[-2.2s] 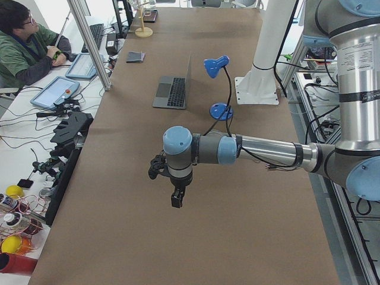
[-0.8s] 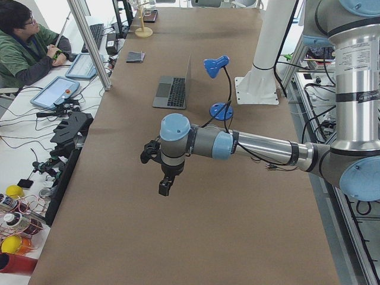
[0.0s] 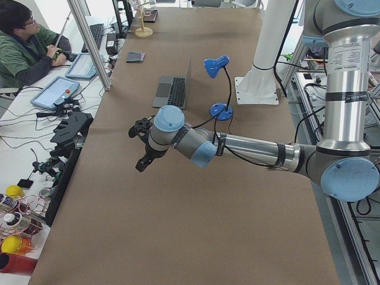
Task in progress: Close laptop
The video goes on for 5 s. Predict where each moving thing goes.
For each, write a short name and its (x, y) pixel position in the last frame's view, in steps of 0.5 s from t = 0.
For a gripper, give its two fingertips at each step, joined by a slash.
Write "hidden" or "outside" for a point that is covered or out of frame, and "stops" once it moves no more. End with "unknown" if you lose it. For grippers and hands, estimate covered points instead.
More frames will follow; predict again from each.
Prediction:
left gripper: (138, 171)/(139, 170) (155, 144)/(156, 143) (172, 118)/(174, 117) (185, 98)/(186, 97) (190, 89)/(191, 88) (190, 87)/(191, 86) (189, 85)/(191, 83) (187, 85)/(188, 83) (183, 85)/(184, 84) (178, 87)/(180, 86) (174, 89)/(175, 88)
right gripper: outside outside outside (205, 41)/(206, 41) (206, 48)/(207, 47) (202, 52)/(203, 52) (198, 57)/(199, 56) (194, 57)/(195, 56) (189, 56)/(191, 56) (183, 58)/(185, 57) (178, 59)/(179, 58)

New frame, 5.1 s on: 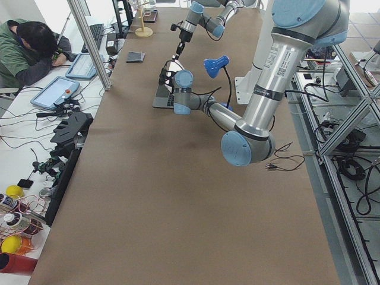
left gripper: (172, 90)/(173, 88) (168, 96)/(169, 94) (164, 102)/(165, 100) (160, 107)/(162, 106) (161, 109)/(162, 108) (159, 114)/(160, 113) (156, 119)/(158, 118) (152, 136)/(153, 135) (144, 173)/(146, 172) (151, 186)/(153, 184) (157, 199)/(159, 197)
right gripper: (176, 59)/(177, 59) (173, 64)/(174, 63) (169, 68)/(171, 67) (167, 72)/(168, 71) (168, 72)/(170, 71) (172, 59)/(173, 59) (176, 47)/(177, 46) (182, 30)/(183, 29) (189, 9)/(190, 9) outside outside

